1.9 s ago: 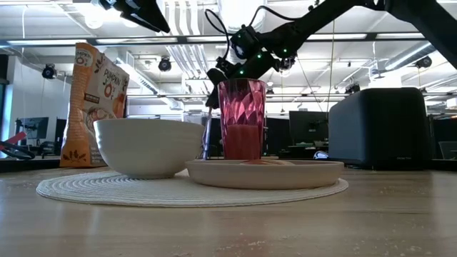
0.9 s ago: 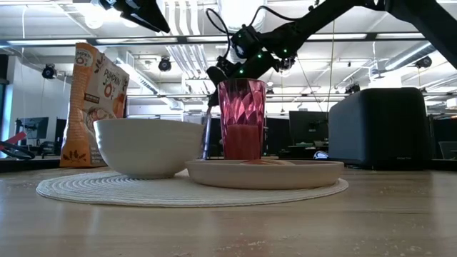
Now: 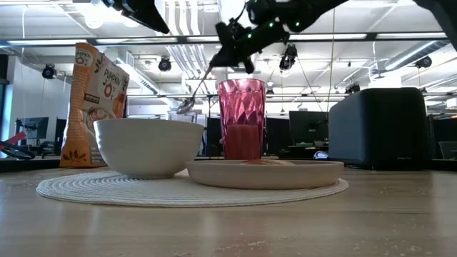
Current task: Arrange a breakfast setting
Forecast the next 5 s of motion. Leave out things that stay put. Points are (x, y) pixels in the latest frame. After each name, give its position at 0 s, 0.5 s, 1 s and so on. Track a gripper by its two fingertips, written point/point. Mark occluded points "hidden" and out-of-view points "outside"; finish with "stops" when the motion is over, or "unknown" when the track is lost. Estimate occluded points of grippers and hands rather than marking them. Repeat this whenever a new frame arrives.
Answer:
metal spoon: (193, 93) (189, 52) (175, 29) (166, 15) (171, 20) (174, 16) (175, 18) (174, 23) (154, 24) (123, 24) (91, 24)
robot's left gripper: (160, 30)/(167, 31) (160, 19)/(169, 25) (161, 11)/(173, 19) (164, 15)/(172, 19) (174, 23)/(174, 23) (181, 19)/(181, 19) (185, 15)/(185, 15) (192, 28)/(192, 28) (165, 42)/(165, 42) (112, 39)/(111, 39) (86, 53)/(86, 53)
robot's right gripper: (214, 63)/(214, 63) (215, 23)/(215, 23) outside outside outside outside outside/(223, 3) (261, 22)/(264, 26) (275, 34)/(279, 35) (281, 36)/(283, 34) (280, 36)/(282, 34)

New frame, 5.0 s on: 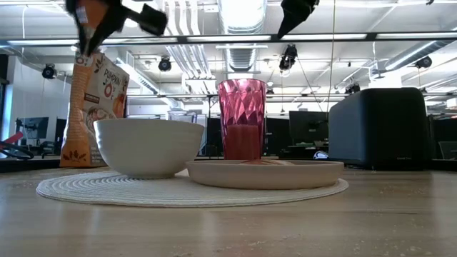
metal spoon: (91, 24) (75, 80) (63, 128) (68, 143) (77, 156) (72, 168) (71, 172) stops
robot's left gripper: (86, 53)/(86, 53) (59, 110)/(59, 110) (86, 139)/(85, 138) (91, 149)/(90, 149) (96, 152)/(95, 152) (96, 156)/(89, 156) (101, 153)/(86, 153) (109, 108)/(93, 111) (143, 46)/(132, 45) (140, 21)/(131, 18) (138, 45)/(131, 44)

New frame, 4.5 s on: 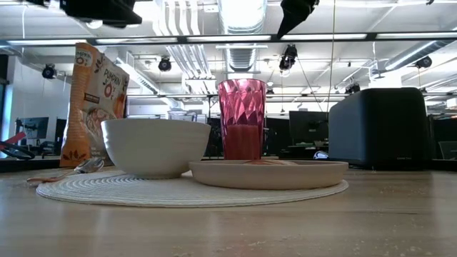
robot's left gripper: (140, 21)/(131, 18) (138, 45)/(131, 44) (138, 57)/(131, 58) (131, 68)/(124, 69) (116, 71)/(109, 73) (110, 58)/(104, 55) stops
robot's right gripper: (280, 36)/(282, 34) (280, 36)/(282, 34) (280, 36)/(282, 34) (280, 36)/(282, 34) (280, 36)/(282, 34) (280, 36)/(282, 34) (280, 36)/(282, 34) (283, 37)/(284, 35) (280, 21)/(285, 25) (311, 44)/(314, 50) (339, 52)/(341, 57)

